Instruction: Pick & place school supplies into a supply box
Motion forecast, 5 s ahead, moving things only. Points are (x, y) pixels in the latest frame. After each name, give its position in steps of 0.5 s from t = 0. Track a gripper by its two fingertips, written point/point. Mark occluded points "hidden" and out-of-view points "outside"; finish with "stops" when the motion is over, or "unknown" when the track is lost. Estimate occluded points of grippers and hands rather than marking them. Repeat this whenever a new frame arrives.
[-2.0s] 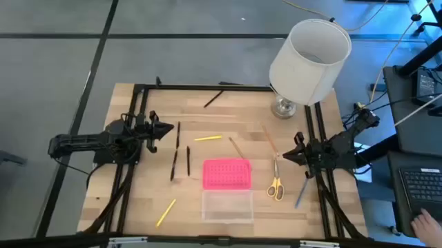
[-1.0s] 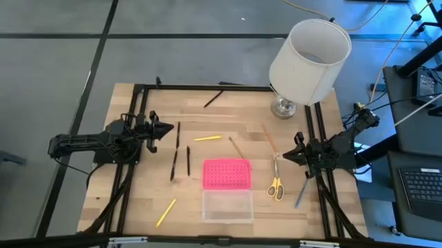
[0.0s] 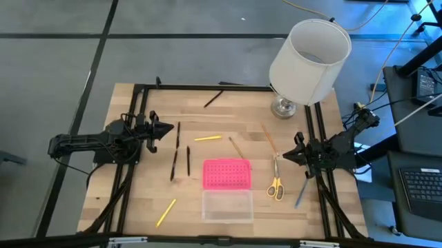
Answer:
robot's left gripper: (174, 126)/(174, 127) (174, 126)/(174, 127) (174, 126)/(174, 127) (174, 126)/(174, 126) (173, 118)/(173, 122) (177, 115)/(177, 119) (210, 120)/(211, 126) (221, 129)/(221, 135) (216, 133)/(216, 138) (216, 135)/(216, 140) (214, 137)/(215, 141)
robot's right gripper: (283, 156)/(283, 155) (283, 154)/(283, 152) (283, 154)/(283, 152) (283, 154)/(283, 152) (282, 145)/(282, 144) (284, 137)/(284, 136) stops

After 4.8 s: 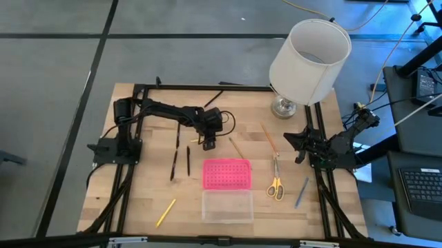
yellow pen: (204, 139) (204, 139) (203, 139) (204, 149) (222, 178) (227, 196) (224, 204) (218, 203) stops
robot's left gripper: (215, 136)/(216, 141) (212, 138)/(212, 141) (212, 139)/(212, 140) (217, 147)/(217, 148) (234, 174)/(234, 176) (244, 195)/(244, 197) (234, 202)/(235, 205) (230, 200)/(231, 202) (231, 200)/(231, 203) (230, 203)/(231, 208) (240, 197)/(241, 203)
robot's right gripper: (284, 135)/(284, 134) (284, 135)/(284, 133) (284, 135)/(284, 133) (284, 134)/(284, 133) (284, 134)/(284, 133) (284, 135)/(284, 133) (283, 140)/(283, 139) (282, 146)/(282, 145) (283, 152)/(282, 150) stops

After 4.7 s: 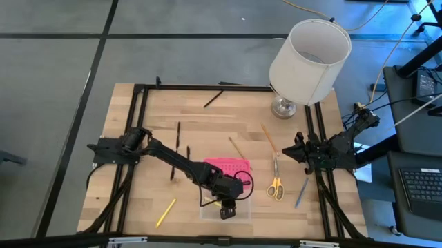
robot's left gripper: (235, 202)/(236, 208) (241, 195)/(241, 201) (244, 194)/(245, 200) (243, 177)/(241, 184) (213, 147)/(212, 153) (201, 145)/(200, 152) (200, 150)/(198, 156) stops
robot's right gripper: (283, 152)/(282, 150) (286, 151)/(283, 146) (295, 150)/(290, 144) (288, 143)/(287, 138) (284, 168)/(286, 165) (303, 187)/(311, 186) (299, 199)/(307, 197) (298, 201)/(312, 198) (299, 194)/(313, 195) (296, 197)/(308, 197) (295, 199)/(306, 199)

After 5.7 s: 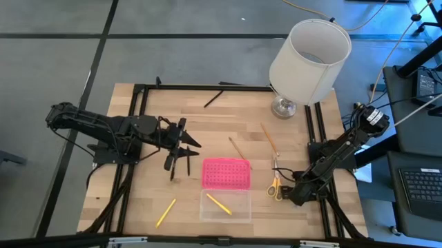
blue pen: hidden hidden hidden hidden (275, 187) (256, 193) (236, 200) hidden hidden hidden hidden
robot's left gripper: (201, 147)/(200, 153) (202, 143)/(201, 149) (202, 143)/(201, 149) (203, 139)/(202, 145) (203, 138)/(202, 144) (203, 136)/(203, 141) (203, 136)/(203, 142) (202, 143)/(201, 149) (201, 148)/(199, 153) stops
robot's right gripper: (294, 200)/(303, 200) (297, 199)/(302, 199) (299, 199)/(300, 198) (296, 202)/(297, 202) (277, 197)/(278, 195) (258, 192)/(258, 190) (241, 206)/(241, 205) (237, 207)/(237, 205) (239, 209)/(239, 207) (238, 210)/(239, 207) (233, 211)/(234, 206)

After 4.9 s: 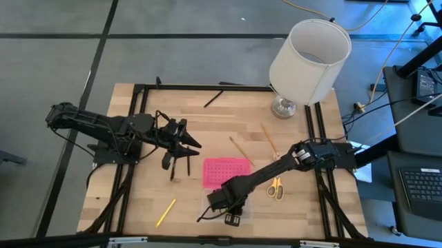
tan wooden pencil: (242, 151) (250, 146) (254, 143) stops
robot's left gripper: (202, 147)/(200, 153) (201, 148)/(199, 153) (207, 158)/(202, 167) (208, 181)/(204, 193) (170, 196)/(174, 203) (160, 210)/(167, 215) (161, 213)/(168, 217) (158, 218)/(165, 223) (157, 219)/(164, 222) (157, 218)/(164, 221) (159, 218)/(161, 219)
robot's right gripper: (236, 212)/(237, 207) (239, 202)/(238, 196) (258, 207)/(257, 200) (270, 190)/(270, 184) (273, 184)/(272, 179) (270, 183)/(269, 178) (268, 181)/(268, 176) stops

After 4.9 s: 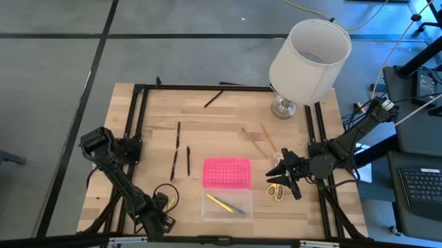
yellow pen: (166, 213) (166, 212) (179, 208) (220, 194) (219, 203) (218, 203) (217, 202) (217, 202) stops
robot's left gripper: (158, 217)/(161, 219) (160, 220)/(161, 221) (177, 214)/(178, 215) (215, 199)/(215, 200) (215, 203)/(214, 204) (213, 202)/(212, 204) (214, 200)/(213, 202) (213, 201)/(211, 204) (219, 201)/(217, 205) stops

